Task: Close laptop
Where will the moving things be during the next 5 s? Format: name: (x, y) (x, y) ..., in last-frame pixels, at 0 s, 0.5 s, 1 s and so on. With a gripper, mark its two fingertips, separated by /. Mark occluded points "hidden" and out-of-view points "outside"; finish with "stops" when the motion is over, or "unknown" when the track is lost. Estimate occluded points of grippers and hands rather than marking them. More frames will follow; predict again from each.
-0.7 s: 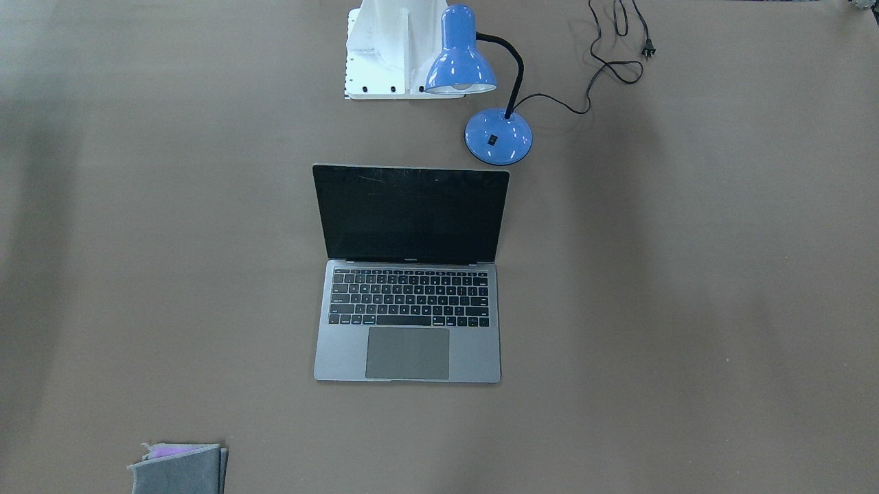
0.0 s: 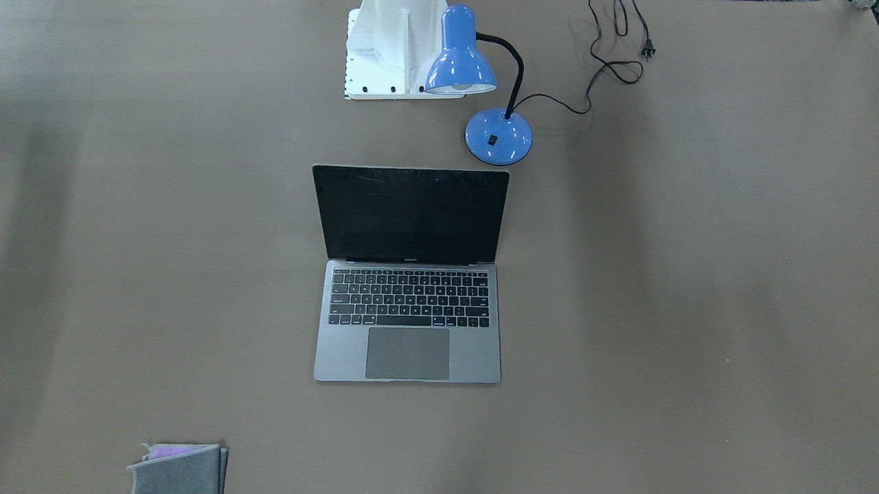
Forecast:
robot's left gripper: outside outside outside outside (853, 129)/(807, 118) (720, 131)/(680, 120) (565, 137)/(564, 136) (516, 160)/(516, 160) (496, 174)/(496, 174) (488, 178)/(488, 178) (479, 205)/(479, 205)
robot's right gripper: outside outside outside outside (49, 121)/outside (198, 117)/(161, 128) (275, 117)/(274, 117) (316, 126)/(316, 126) (329, 141)/(329, 141) (334, 157)/(334, 157) (334, 169)/(334, 169)

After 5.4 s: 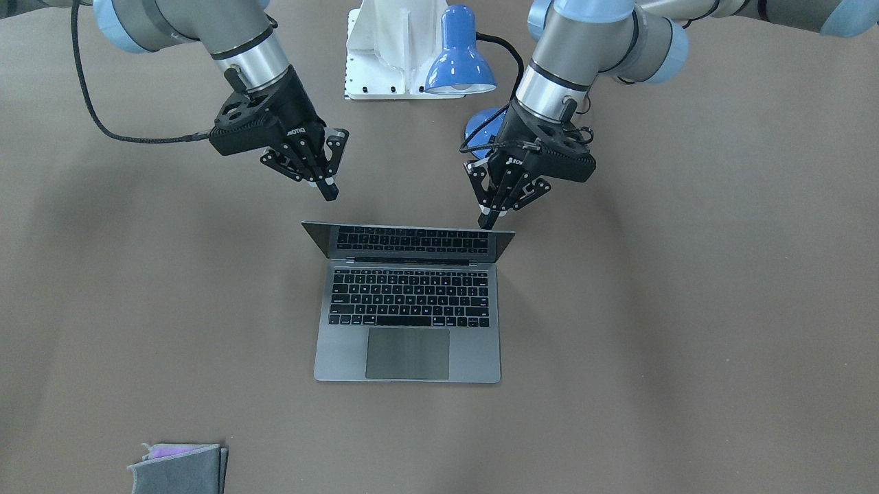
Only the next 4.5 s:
grey laptop: (408, 298) (408, 311) (408, 318) stops
robot's left gripper: (481, 232)/(481, 232) (479, 282)/(479, 282) (494, 339)/(494, 339) (498, 354)/(498, 354) (561, 342)/(561, 342) (779, 272)/(779, 272) outside outside outside outside
robot's right gripper: (334, 198)/(334, 198) (334, 256)/(334, 256) (338, 304)/(338, 304) (335, 321)/(335, 321) (272, 318)/(272, 318) (71, 246)/(71, 246) outside outside outside outside

